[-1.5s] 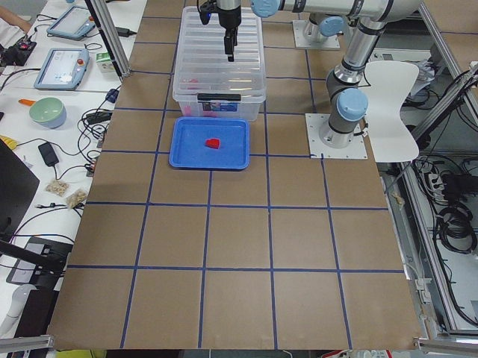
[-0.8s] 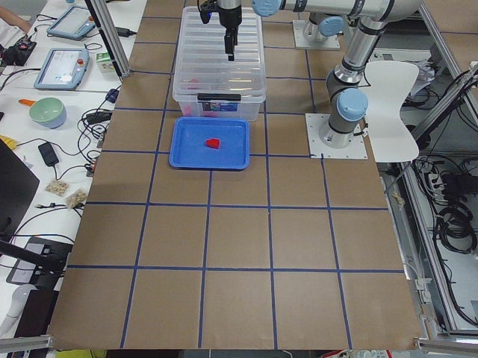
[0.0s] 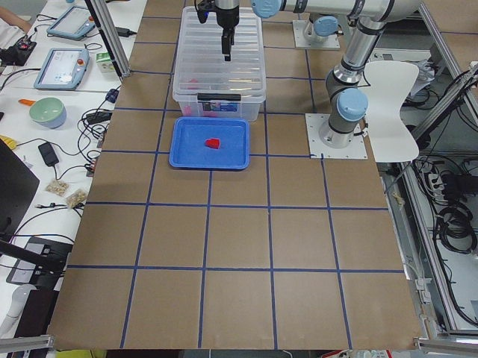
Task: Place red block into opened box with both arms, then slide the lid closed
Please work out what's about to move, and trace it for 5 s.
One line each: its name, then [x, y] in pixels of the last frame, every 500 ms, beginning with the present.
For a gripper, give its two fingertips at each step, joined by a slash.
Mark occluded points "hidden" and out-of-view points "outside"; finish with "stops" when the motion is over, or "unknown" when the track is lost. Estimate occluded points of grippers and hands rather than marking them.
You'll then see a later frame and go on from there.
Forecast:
red block: [213, 143] [213, 143] [213, 143] [213, 143] [213, 143] [213, 143] [213, 143] [213, 143] [213, 143] [210, 139] [203, 128]
clear ribbed box lid: [220, 50] [220, 49] [220, 48] [220, 45] [220, 39] [220, 33] [221, 28] [221, 22] stops
robot's left gripper: [229, 61]/[232, 47] [224, 77]/[227, 61] [221, 102]/[222, 84] [216, 124]/[218, 108] [214, 135]/[216, 118] [212, 142]/[215, 125] [213, 146]/[217, 130] [214, 149]/[218, 132] [215, 151]/[219, 135] [216, 147]/[218, 141] [208, 139]/[209, 133]
robot's right gripper: outside [218, 14]/[219, 4] [218, 15]/[218, 5] [218, 11]/[218, 2] [218, 7]/outside [219, 2]/outside outside outside stops

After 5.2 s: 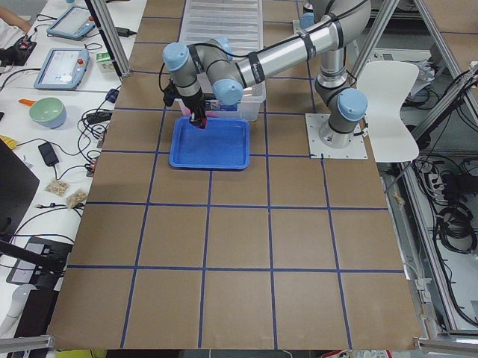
red block: [199, 122] [204, 96] [210, 70] [216, 76] [221, 87] hidden hidden hidden hidden hidden hidden
robot's left gripper: [203, 129]/[205, 122] [206, 98]/[207, 91] [214, 72]/[214, 66] [222, 77]/[222, 71] [227, 92]/[227, 86] [226, 99]/[226, 93] [225, 101]/[225, 96] [226, 103]/[226, 98] [223, 103]/[223, 89] [217, 84]/[218, 70] [222, 59]/[223, 44]

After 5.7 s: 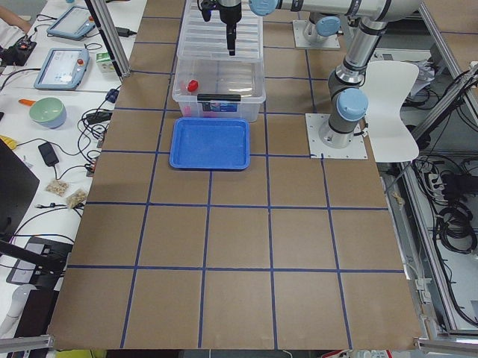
clear ribbed box lid: [221, 21] [221, 21] [221, 21] [221, 21] [221, 21] [221, 21] [221, 25] [221, 33] [220, 42] [220, 47] [220, 48]
robot's right gripper: outside outside outside outside outside outside outside outside [224, 5]/outside [222, 10]/[222, 2] [221, 12]/[222, 3]

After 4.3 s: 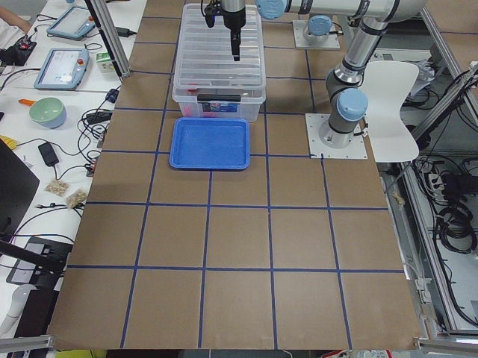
yellow toy corn: [5, 142] [5, 142] [5, 142] [8, 139] [14, 134] [20, 129] stops
robot's right gripper: [223, 8]/[223, 0] [221, 12]/[222, 3] [220, 10]/[220, 1] outside outside outside stops

